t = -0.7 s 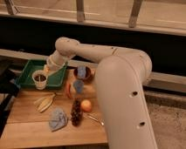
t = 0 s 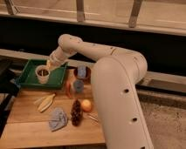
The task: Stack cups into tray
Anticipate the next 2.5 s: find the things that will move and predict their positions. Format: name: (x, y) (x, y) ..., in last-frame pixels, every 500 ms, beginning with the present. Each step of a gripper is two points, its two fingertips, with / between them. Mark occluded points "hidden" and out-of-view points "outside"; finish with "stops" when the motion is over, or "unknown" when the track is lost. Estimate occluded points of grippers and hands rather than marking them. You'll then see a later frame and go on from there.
white paper cup with dark contents: (43, 74) (45, 74) (49, 73) (51, 75) (52, 76) (53, 77)
robot's right gripper: (51, 69)/(52, 68) (52, 68)/(53, 68) (57, 67)/(58, 67) (55, 71)/(61, 71) (53, 71)/(66, 72) (53, 71)/(66, 71)

